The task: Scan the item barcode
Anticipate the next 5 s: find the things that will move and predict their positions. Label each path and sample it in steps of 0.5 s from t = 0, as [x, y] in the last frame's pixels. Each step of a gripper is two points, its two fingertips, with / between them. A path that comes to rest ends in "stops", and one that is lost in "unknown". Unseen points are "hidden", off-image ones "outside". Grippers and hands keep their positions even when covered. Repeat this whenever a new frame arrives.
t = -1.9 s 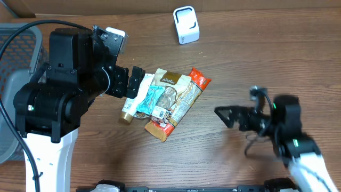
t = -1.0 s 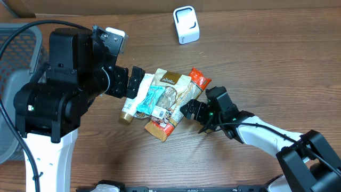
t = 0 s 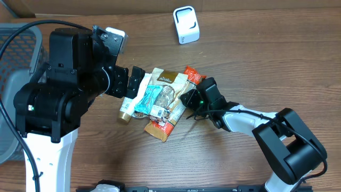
orange-ended spaghetti pack: [175, 104] [181, 109] [186, 115] [189, 119] [178, 120] [181, 121] [200, 121] [217, 115] [223, 117] [223, 119] [221, 119]
robot's right gripper: [182, 99]/[188, 102] [194, 111]/[200, 112] [198, 109]/[214, 108] [187, 106]/[202, 110] [182, 110]/[189, 113] [185, 113]/[187, 114] [200, 109]/[202, 109] [220, 102]/[221, 102] [203, 113]/[219, 109] [211, 106]/[233, 106] [221, 116]/[239, 118]

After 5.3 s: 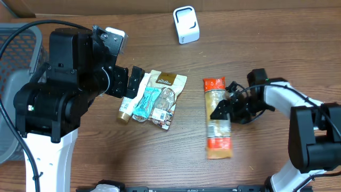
orange-ended spaghetti pack: [217, 118] [204, 115] [192, 108] [189, 110] [194, 99] [202, 95] [212, 62] [215, 26] [193, 23] [178, 20] [179, 19]
robot's right gripper: [210, 119]/[223, 121] [205, 121]/[207, 121] [191, 107]/[198, 111] [186, 109]/[187, 110] [199, 98]/[200, 98] [201, 93]/[201, 93] [215, 64]/[216, 64] [215, 14]/[216, 13] [196, 16]/[197, 15] [184, 18]/[185, 17] [185, 18]/[185, 17]

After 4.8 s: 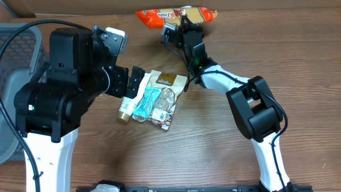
orange-ended spaghetti pack: [176, 17] [184, 23] [261, 19] [282, 71] [280, 76] [278, 81] [277, 84] stops
beige and brown food pouch: [160, 99] [160, 99] [160, 99] [160, 99] [160, 99] [160, 99] [160, 99] [160, 99] [159, 99] [178, 79] [196, 52]
small teal packet: [147, 102] [147, 102] [147, 102] [147, 102] [147, 102] [147, 102] [147, 102] [147, 102] [146, 102] [151, 88] [159, 89]
robot's right gripper: [184, 18]/[185, 17] [192, 26]/[192, 25] [268, 26]/[270, 26] [278, 73]/[279, 73] [273, 80]/[281, 97] [257, 61]/[272, 77] [185, 90]/[202, 95] [158, 99]/[170, 102] [162, 102]/[164, 103] [182, 78]/[184, 78] [200, 56]/[201, 57]

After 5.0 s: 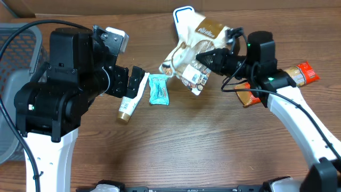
beige and brown food pouch: [196, 52] [207, 44] [212, 12] hidden [182, 3] [181, 3] [191, 1] [217, 17] [248, 43] [279, 70] [286, 79]
robot's right gripper: [200, 56]/[201, 57] [208, 47]/[210, 48] outside outside [186, 5]/[187, 4] [182, 4]/[183, 3] [185, 1]/[186, 0] outside [305, 20]/[307, 22] [286, 71]/[287, 72] [290, 83]/[305, 105]

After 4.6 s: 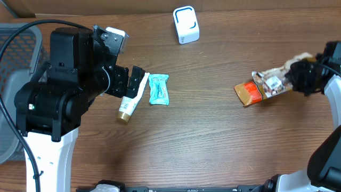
beige and brown food pouch: [285, 75] [286, 79] [287, 84] [288, 88] stops
small teal packet: [159, 89] [159, 89] [159, 89] [159, 89] [159, 89] [165, 90] [185, 92] [193, 91] [197, 90] [197, 90] [189, 97]
robot's right gripper: [287, 78]/[288, 80] [296, 86]/[311, 109] [285, 44]/[298, 63] [176, 65]/[196, 70] [154, 89]/[170, 90] [162, 94]/[169, 94] [191, 92]/[198, 91] [189, 87]/[201, 82] [185, 89]/[197, 83] [193, 91]/[201, 86] [196, 96]/[198, 95]

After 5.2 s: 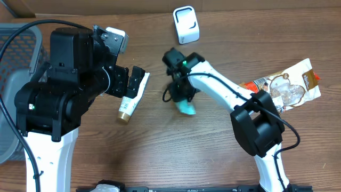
small teal packet: [183, 101] [170, 110] [185, 102] [200, 96] [207, 97] [208, 97] [208, 97] [206, 97] [197, 98] [201, 89] [205, 79]
robot's right gripper: [177, 98]/[179, 97] [167, 109]/[168, 109] [185, 99]/[190, 99] [204, 84]/[210, 84] [180, 88]/[187, 87] [183, 97]/[189, 97] [218, 83]/[235, 88] [211, 94]/[222, 97] [205, 101]/[205, 101] [209, 88]/[209, 88] [216, 82]/[216, 82]

